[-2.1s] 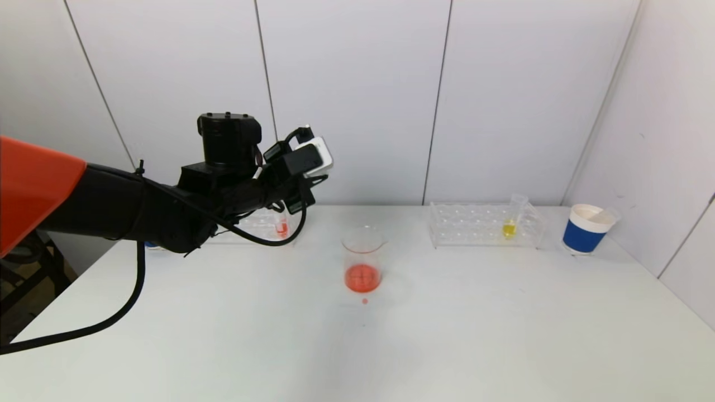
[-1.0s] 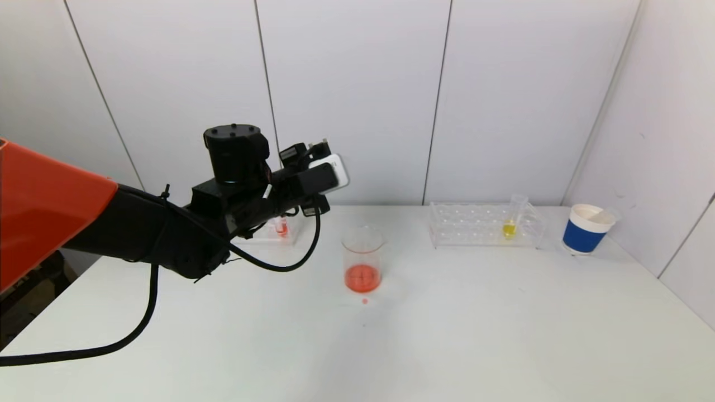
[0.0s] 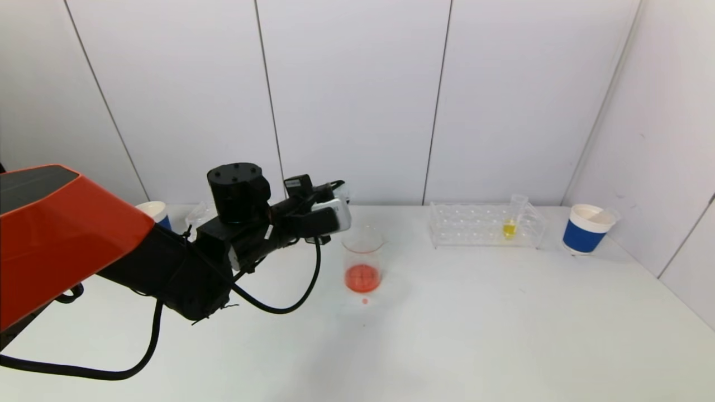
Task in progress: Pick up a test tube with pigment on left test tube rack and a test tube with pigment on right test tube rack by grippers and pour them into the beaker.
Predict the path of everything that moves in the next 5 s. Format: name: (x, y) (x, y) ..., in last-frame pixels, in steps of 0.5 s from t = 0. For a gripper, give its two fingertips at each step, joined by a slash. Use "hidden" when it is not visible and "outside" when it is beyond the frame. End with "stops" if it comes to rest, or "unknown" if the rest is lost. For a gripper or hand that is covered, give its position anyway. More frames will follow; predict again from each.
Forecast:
test tube with blue pigment: (331, 198) (332, 203) (333, 206) (335, 209) (336, 210) stops
robot's left gripper: (341, 180)/(345, 191) (340, 184)/(344, 196) (340, 193)/(344, 204) (343, 201)/(346, 212) (346, 208)/(349, 220) stops

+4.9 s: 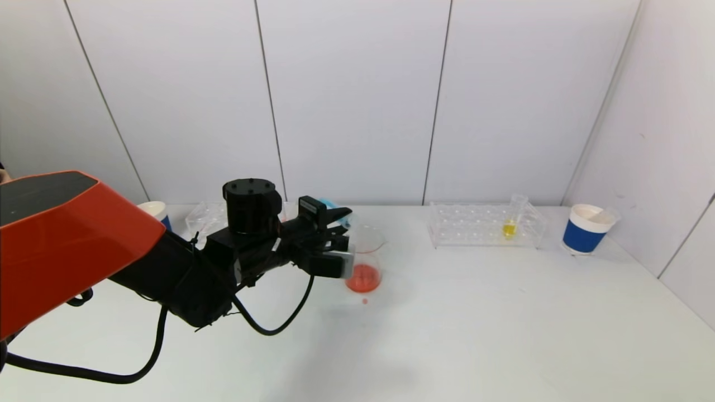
test tube with blue pigment: (338, 214) (339, 215) (340, 216) (341, 215) (341, 211) (341, 207) (340, 205) (340, 203) (341, 201) (342, 199) (344, 190)
robot's left gripper: (348, 208)/(347, 219) (349, 209)/(348, 220) (350, 209)/(348, 219) (351, 211)/(349, 221) (351, 210)/(348, 219) (351, 205)/(347, 214) (352, 202)/(348, 211) (352, 202)/(348, 210) (352, 199)/(348, 208) (353, 196)/(349, 205) (359, 182)/(360, 194)

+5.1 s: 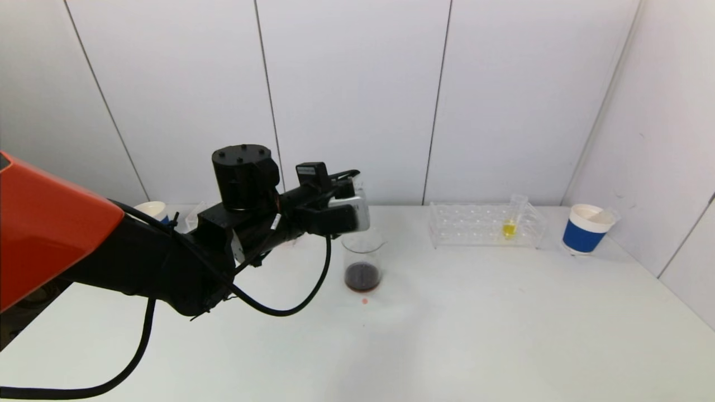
test tube with blue pigment: (345, 188) hidden hidden hidden hidden hidden hidden hidden hidden (138, 174) (144, 192)
robot's left gripper: (357, 172)/(359, 185) (334, 149)/(342, 160) (302, 131)/(313, 139) (266, 99)/(279, 105) (198, 74)/(214, 77) (144, 81)/(160, 83) (105, 102)/(120, 102) (78, 124)/(94, 122) (89, 143)/(103, 140) (109, 151)/(121, 148) (118, 166)/(129, 163)

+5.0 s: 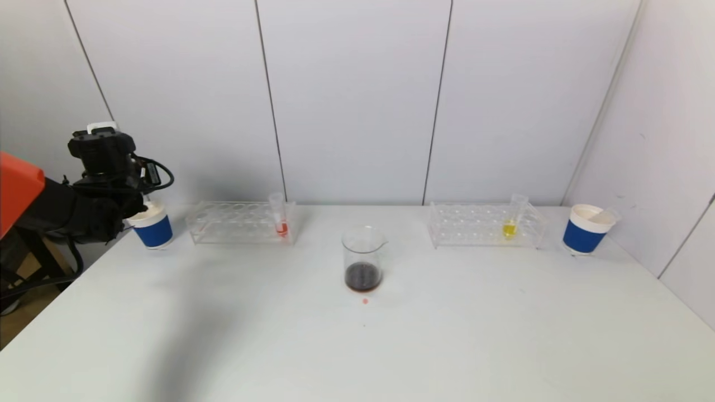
test tube with blue pigment: (144, 192) (148, 201) (149, 209) (150, 213) stops
robot's left gripper: (118, 166)/(129, 163) (122, 175)/(134, 172) (125, 180)/(136, 177) (126, 186)/(137, 183) (126, 188)/(137, 185) (126, 189)/(138, 186) (117, 190)/(147, 182) (106, 192)/(157, 179) (105, 192)/(156, 179) (93, 174)/(147, 161) (67, 138)/(132, 126)

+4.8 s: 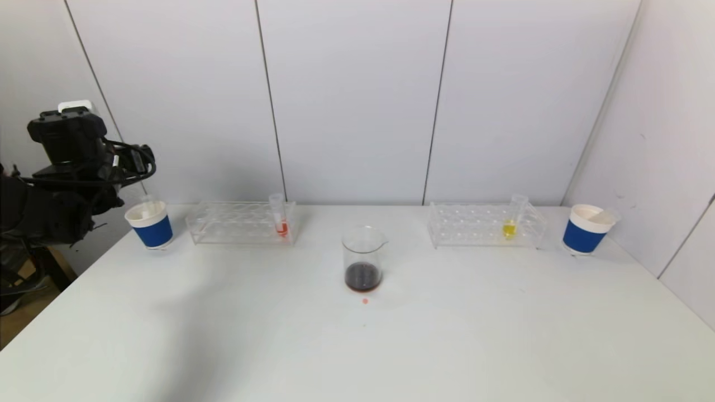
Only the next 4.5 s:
robot's left gripper: (79, 154)/(139, 142) (40, 113)/(118, 101) outside/(18, 103) outside outside outside outside outside outside outside

